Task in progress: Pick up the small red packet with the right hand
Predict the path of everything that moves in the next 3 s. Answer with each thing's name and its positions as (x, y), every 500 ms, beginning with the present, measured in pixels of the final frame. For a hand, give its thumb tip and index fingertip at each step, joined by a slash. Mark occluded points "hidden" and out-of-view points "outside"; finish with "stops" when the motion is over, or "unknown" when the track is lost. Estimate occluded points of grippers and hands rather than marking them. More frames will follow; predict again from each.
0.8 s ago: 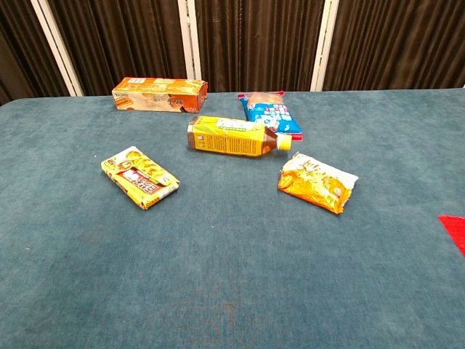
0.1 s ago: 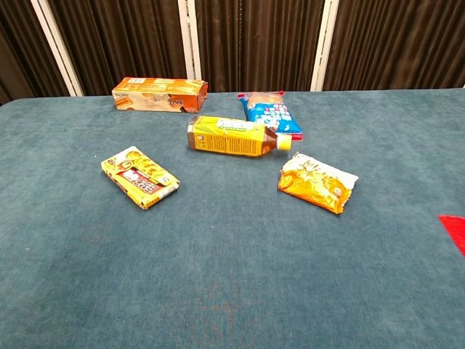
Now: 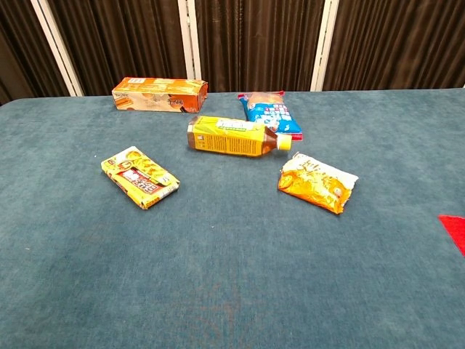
small pinkish-red packet: hidden hidden hidden hidden hidden (463, 238) (456, 210)
right robot hand: outside outside outside outside (464, 226)/(448, 188) (464, 228)/(449, 183) (463, 205)/(431, 146)

